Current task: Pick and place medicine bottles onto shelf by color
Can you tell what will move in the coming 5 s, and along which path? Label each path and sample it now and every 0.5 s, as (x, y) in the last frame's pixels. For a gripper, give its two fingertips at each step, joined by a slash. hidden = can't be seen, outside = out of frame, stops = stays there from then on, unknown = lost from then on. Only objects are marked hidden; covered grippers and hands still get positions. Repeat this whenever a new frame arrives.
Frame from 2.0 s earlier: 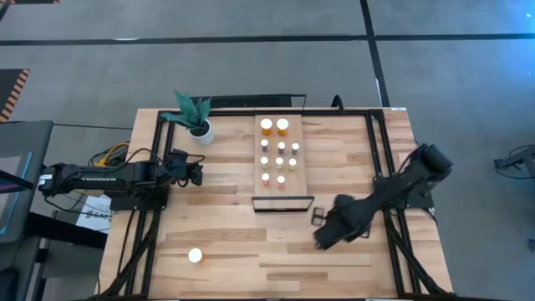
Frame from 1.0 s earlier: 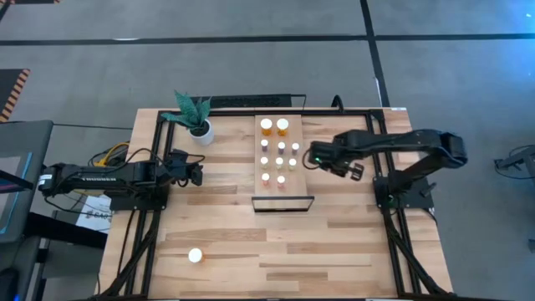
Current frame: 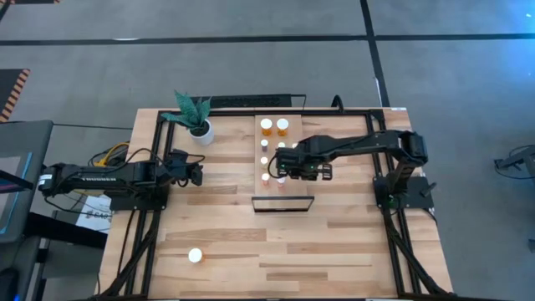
robot's right gripper: (297, 177)/(304, 178) (294, 180)/(301, 181) (292, 183)/(301, 183) (291, 185)/(300, 186) (291, 184)/(298, 184) (289, 184)/(300, 184) (290, 180)/(303, 179) (307, 168)/(319, 169) (323, 167)/(330, 166) (326, 171)/(330, 167) (327, 175)/(331, 171)

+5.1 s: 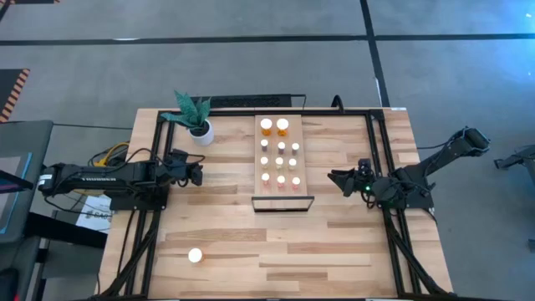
robot's left gripper: (199, 165)/(202, 166) (199, 165)/(202, 166) (197, 161)/(200, 162) (199, 162)/(202, 164) (207, 161)/(209, 163) (216, 174)/(220, 175) (215, 208)/(221, 207) (203, 232)/(211, 230) (192, 244)/(207, 239) (190, 255)/(210, 248) (191, 261)/(211, 254)

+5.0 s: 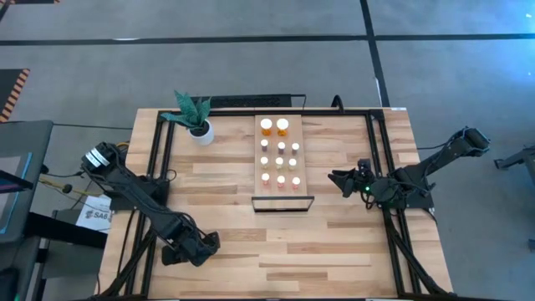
orange pill bottle with white cap: hidden hidden (201, 252) (220, 247) (248, 243) (258, 245) (262, 246) (262, 246) hidden hidden (262, 246)
robot's left gripper: (191, 261)/(211, 254) (192, 259)/(207, 254) (199, 257)/(209, 254) (213, 248)/(224, 247) (243, 242)/(253, 244) (256, 242)/(267, 245) (258, 245)/(268, 248) (257, 245)/(268, 248) (257, 238)/(272, 245) (239, 216)/(254, 226) (203, 192)/(217, 204)

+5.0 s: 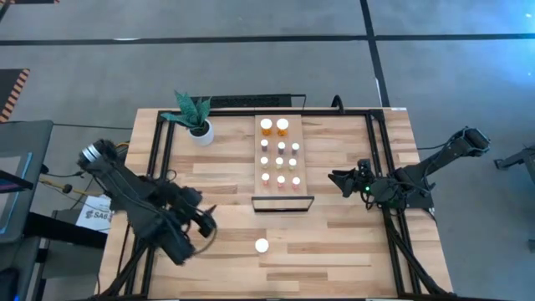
robot's left gripper: (203, 192)/(217, 204) (205, 162)/(216, 175) (215, 148)/(223, 160) (216, 145)/(223, 157) (214, 146)/(221, 158) (213, 150)/(219, 162) (206, 162)/(213, 172) stops

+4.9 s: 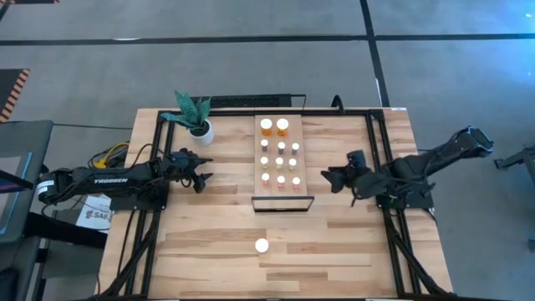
robot's right gripper: (320, 173)/(327, 169) (330, 194)/(343, 198) (315, 229)/(330, 233) (282, 238)/(297, 238) (267, 242)/(280, 238) (264, 248)/(277, 241) (259, 249)/(277, 238) (254, 251)/(274, 241) stops

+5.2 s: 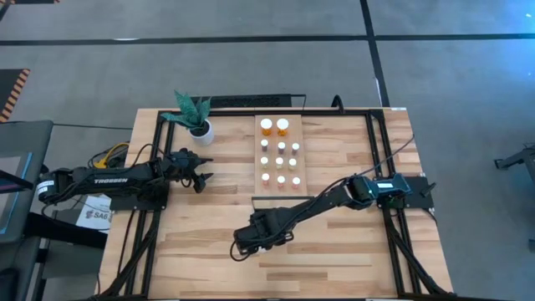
orange pill bottle with white cap: (262, 246) (262, 246) (263, 245) (266, 243) hidden hidden hidden hidden (332, 152) (320, 145) (313, 132)
robot's right gripper: (253, 250)/(271, 244) (254, 249)/(270, 245) (256, 249)/(269, 246) (265, 246)/(278, 243) (278, 241)/(290, 239) (302, 236)/(314, 238) (342, 217)/(353, 223) (343, 182)/(354, 189) (328, 152)/(337, 158) (315, 143)/(325, 148) (305, 131)/(316, 135)

